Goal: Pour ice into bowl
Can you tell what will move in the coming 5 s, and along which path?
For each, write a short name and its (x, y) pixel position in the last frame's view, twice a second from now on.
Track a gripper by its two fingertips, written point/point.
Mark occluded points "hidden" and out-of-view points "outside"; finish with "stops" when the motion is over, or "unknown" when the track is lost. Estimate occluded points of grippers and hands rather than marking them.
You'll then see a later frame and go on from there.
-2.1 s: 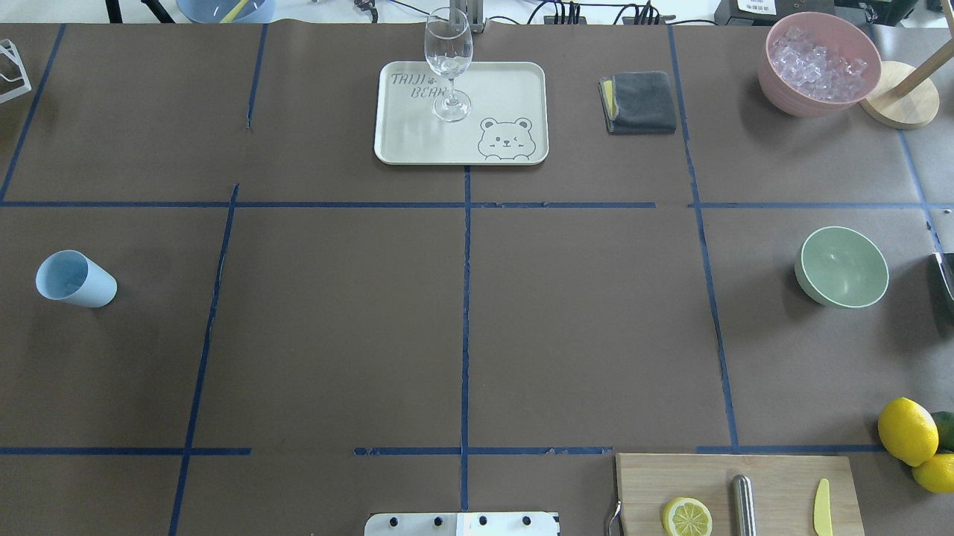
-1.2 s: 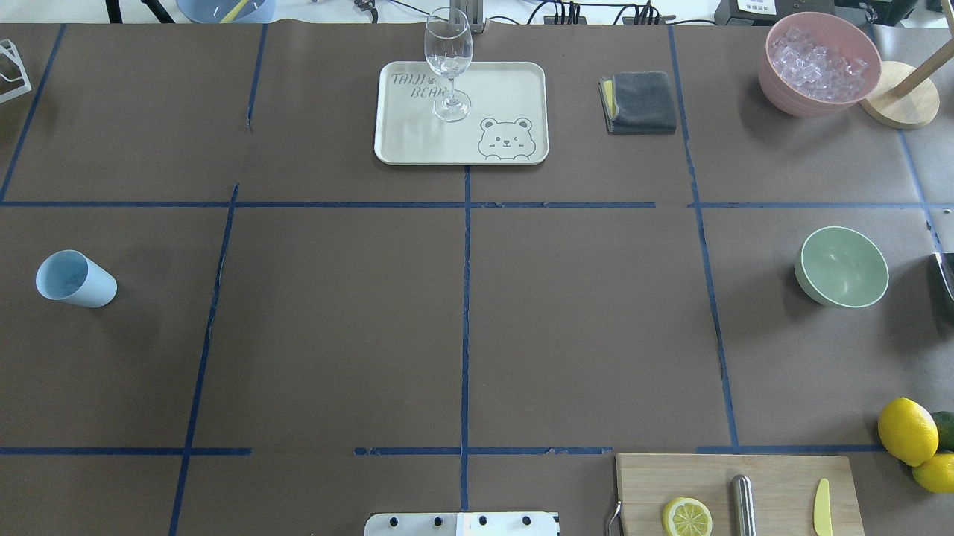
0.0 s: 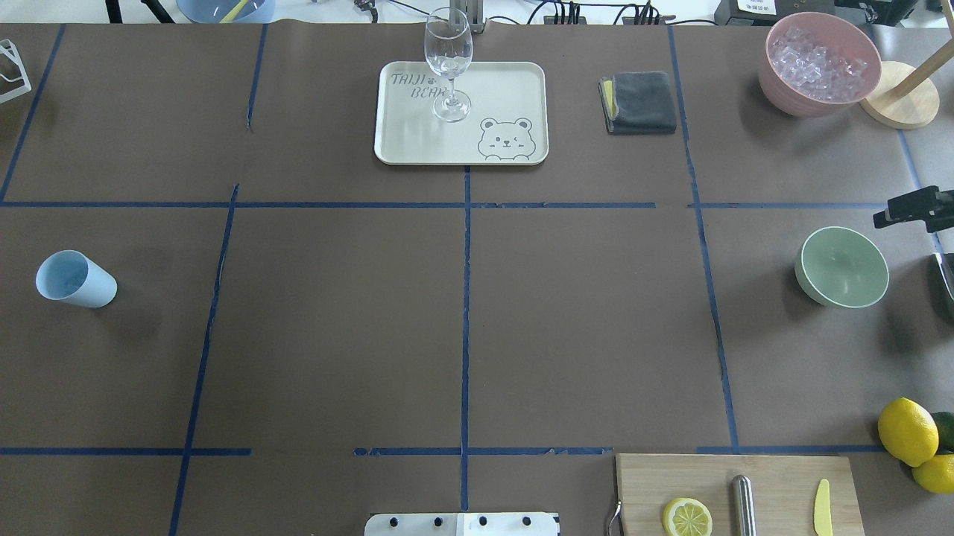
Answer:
green bowl: (841, 266) (841, 266) (841, 266) (839, 270) (834, 280) (816, 261) (728, 228) (632, 215) (567, 222) (518, 238) (483, 255)
robot's left gripper: outside outside outside outside outside/(0, 209) outside/(47, 260) (1, 305)/(62, 305) (23, 319)/(82, 316) (29, 301)/(87, 298) (45, 295)/(103, 291) (66, 296)/(121, 293)
robot's right gripper: (877, 226)/(925, 230) (877, 263)/(924, 265) (855, 274)/(901, 275) (851, 277)/(880, 278) (858, 282)/(860, 282) (841, 266)/(843, 266) (761, 239)/(763, 240) (661, 231)/(664, 232) (594, 238)/(597, 239) (538, 263)/(541, 264) (509, 281)/(512, 282)

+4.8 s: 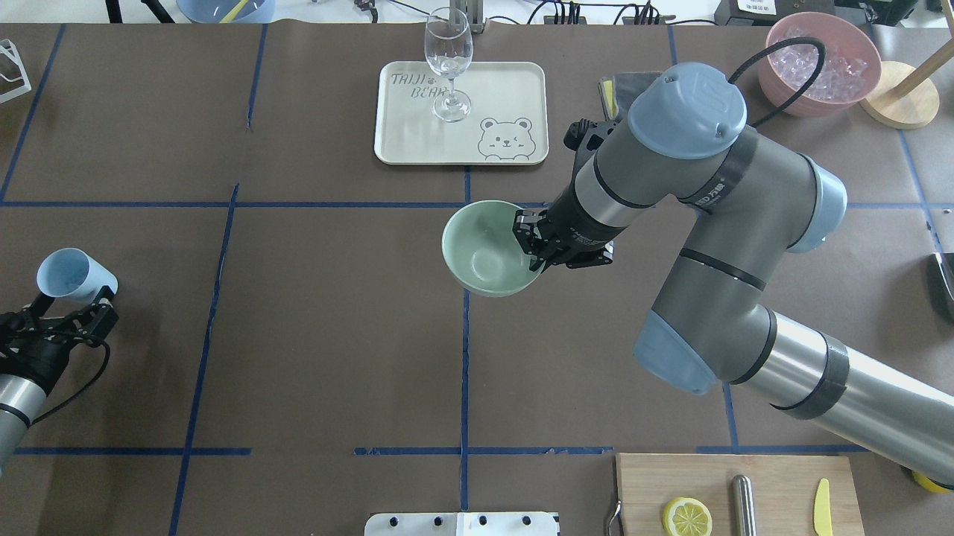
light blue cup: (76, 277) (76, 277) (76, 277) (75, 276) (75, 272) (80, 254) (84, 216) (79, 202) (79, 200) (90, 196) (129, 195)
green bowl: (492, 247) (473, 264) (453, 281) (451, 285) (450, 286) (449, 289) (409, 296) (372, 292) (359, 297) stops
clear ice cubes: hidden hidden hidden hidden hidden hidden hidden hidden (82, 205) (91, 202) (129, 201)
robot's left gripper: (63, 295)/(119, 292) (63, 294)/(118, 292) (54, 288)/(109, 286) (59, 284)/(111, 282) (57, 278)/(108, 275) (71, 258)/(112, 256) (78, 208)/(122, 213) (68, 200)/(114, 206) (66, 196)/(115, 207) (80, 187)/(130, 201) (114, 186)/(164, 202)
robot's right gripper: (522, 272)/(525, 273) (501, 288)/(504, 289) (495, 298)/(498, 299) (494, 301)/(497, 301) (493, 301)/(497, 302) (492, 304)/(495, 305) (460, 313)/(463, 314) (407, 301)/(410, 301) (391, 305)/(398, 306) (360, 289)/(411, 300) (409, 255)/(469, 272)

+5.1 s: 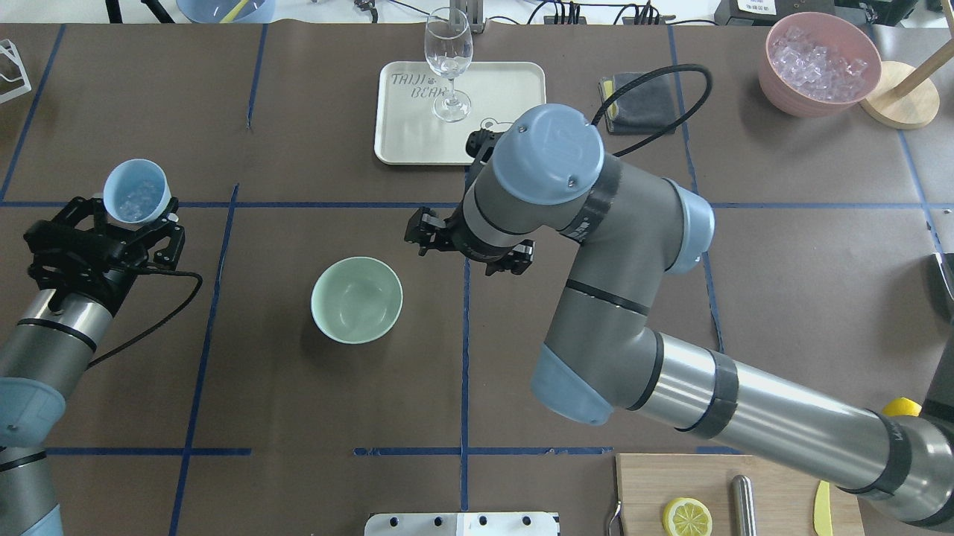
light blue cup: (137, 195) (207, 214) (252, 243) (270, 251) (290, 257) (286, 253) (282, 247) (282, 244) (290, 247) (268, 260) (228, 269)
clear ice cubes: (137, 201) (206, 221) (252, 249) (271, 257) (298, 264) hidden (352, 297) (361, 304) stops
robot's left gripper: (123, 187)/(173, 202) (188, 203)/(236, 219) (230, 232)/(273, 250) (259, 235)/(293, 258) (279, 233)/(293, 259) (286, 229)/(281, 253) (286, 229)/(276, 251) (287, 226)/(276, 249) (291, 222)/(287, 252) (270, 231)/(286, 267) (207, 249)/(245, 282)
robot's right gripper: (419, 252)/(480, 269) (486, 239)/(545, 256) (509, 243)/(567, 257) (514, 245)/(572, 258) (517, 246)/(575, 260) (517, 247)/(575, 260) (516, 247)/(574, 261) (515, 247)/(573, 262) (512, 249)/(571, 263) (506, 254)/(564, 268) (492, 260)/(551, 273)

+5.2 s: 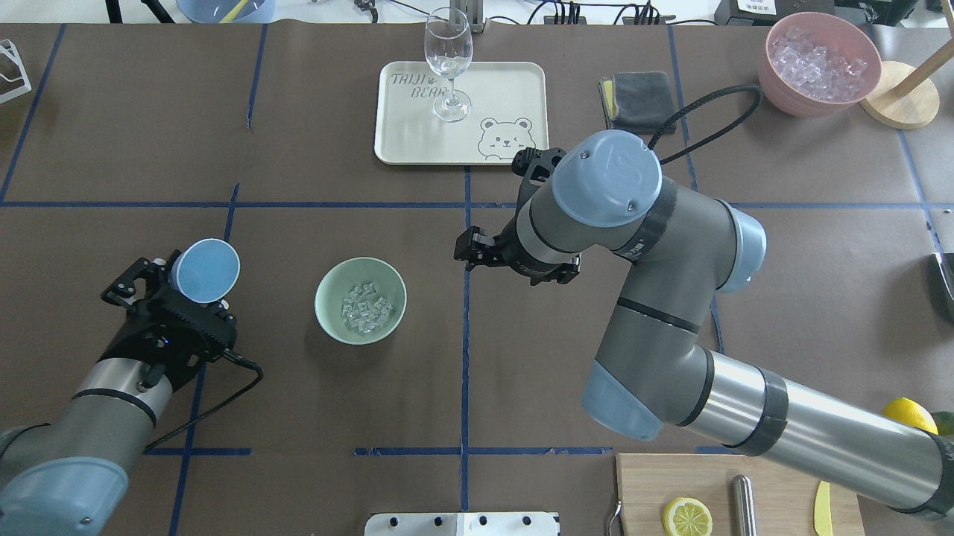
light blue cup: (204, 271) (129, 265) (69, 261) (22, 237) (8, 218) (16, 226) (44, 246) (62, 265) (69, 274) stops
green bowl: (361, 301) (361, 301) (361, 301) (361, 301) (361, 298) (359, 274) (451, 240) (527, 237) (559, 232) (581, 231) (600, 239)
clear ice cubes: (365, 307) (365, 307) (365, 307) (365, 308) (365, 307) (361, 290) (447, 257) (523, 255) (552, 250) (575, 249) (593, 256)
robot's left gripper: (181, 255)/(222, 284) (107, 253)/(154, 277) (46, 251)/(95, 269) outside/(54, 236) outside/(45, 230) (4, 228)/(53, 235) (38, 251)/(81, 250) (54, 269)/(96, 267) (49, 275)/(105, 274) (47, 271)/(106, 271) (3, 255)/(69, 258)
robot's right gripper: (473, 264)/(532, 277) (426, 276)/(485, 289) (389, 282)/(447, 294) (376, 296)/(428, 306) (390, 317)/(411, 320) (403, 284)/(406, 285) (494, 251)/(497, 251) (571, 245)/(574, 245) (604, 239)/(607, 239) (622, 236)/(625, 236) (649, 248)/(652, 248)

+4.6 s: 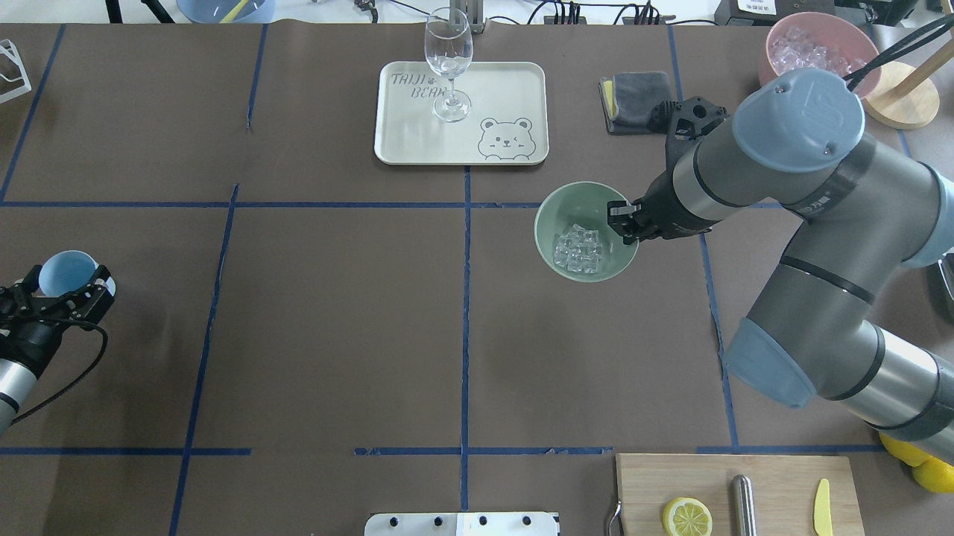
green bowl: (586, 232) (605, 241) (705, 279) (771, 289) (814, 295) (825, 292) (827, 285) stops
clear ice cubes: (580, 250) (597, 258) (691, 293) (754, 303) (796, 309) (807, 306) (810, 298) stops
robot's left gripper: (40, 269)/(100, 270) outside/(65, 250) outside/(42, 216) outside/(26, 177) outside/(23, 169) outside/(20, 172) outside/(8, 174) outside outside outside outside
robot's right gripper: (628, 238)/(631, 239) (663, 254)/(666, 254) (742, 280)/(745, 280) (830, 287)/(833, 287) (854, 297)/(857, 297) (858, 284)/(863, 283) (877, 254)/(925, 246) outside outside outside outside

